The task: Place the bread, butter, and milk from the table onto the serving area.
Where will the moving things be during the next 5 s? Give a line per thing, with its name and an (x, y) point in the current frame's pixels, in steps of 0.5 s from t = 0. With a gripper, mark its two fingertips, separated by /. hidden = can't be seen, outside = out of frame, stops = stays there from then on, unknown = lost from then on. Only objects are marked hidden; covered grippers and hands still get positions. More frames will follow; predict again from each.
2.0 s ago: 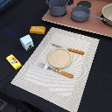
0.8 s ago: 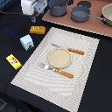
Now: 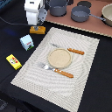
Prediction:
toy bread loaf: (38, 30) (38, 30) (38, 30) (38, 30) (41, 26) (45, 21) (50, 21) (56, 31) (60, 42) (62, 50) (63, 55)
gripper: (37, 27)/(40, 19) (37, 32)/(40, 24) (37, 34)/(40, 26) (38, 32)/(40, 27) (41, 27)/(43, 22) (45, 22)/(47, 17) (49, 23)/(53, 17) (55, 33)/(58, 27) (59, 43)/(63, 37) (62, 53)/(66, 47) (63, 56)/(66, 50)

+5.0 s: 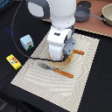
yellow butter box: (14, 62) (14, 62) (14, 62) (14, 62) (14, 62) (14, 62) (14, 62) (14, 62) (14, 62) (14, 62) (11, 59)
gripper: (63, 56)/(66, 50) (62, 57)/(65, 51) (59, 58)/(64, 48) (50, 54)/(57, 43) (33, 55)/(43, 44) (17, 55)/(30, 45) (9, 59)/(23, 50) (8, 64)/(22, 54) (5, 66)/(19, 57) (9, 66)/(19, 60) (10, 63)/(16, 59)

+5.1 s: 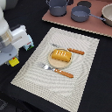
yellow butter box: (11, 58) (13, 58) (19, 57) (29, 66) (40, 75) (48, 81) (48, 83) stops
gripper: (8, 61)/(15, 57) (10, 61)/(18, 57) (17, 61)/(25, 56) (27, 68)/(35, 64) (37, 78)/(44, 73) (46, 85)/(52, 80) (45, 85)/(52, 79) (39, 83)/(55, 71) (39, 69)/(54, 57) (39, 59)/(52, 48) (31, 52)/(44, 42)

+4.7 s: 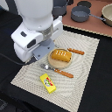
light blue milk carton: hidden hidden (27, 43) (27, 43) (27, 43) (27, 43) (27, 43) (26, 43) (31, 39) (40, 36) (51, 32)
gripper: (36, 57)/(49, 46) (28, 50)/(41, 40) (24, 44)/(36, 35) (23, 43)/(35, 34) (23, 43)/(34, 35) (22, 43)/(33, 35) (21, 45)/(32, 36) (22, 45)/(30, 39) (25, 43)/(32, 38) (38, 31)/(45, 26) (49, 28)/(55, 22)

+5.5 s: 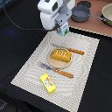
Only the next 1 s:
light blue milk carton: (62, 28) (65, 32) (69, 36)
gripper: (59, 29)/(65, 23) (67, 33)/(73, 27) (66, 38)/(71, 32)

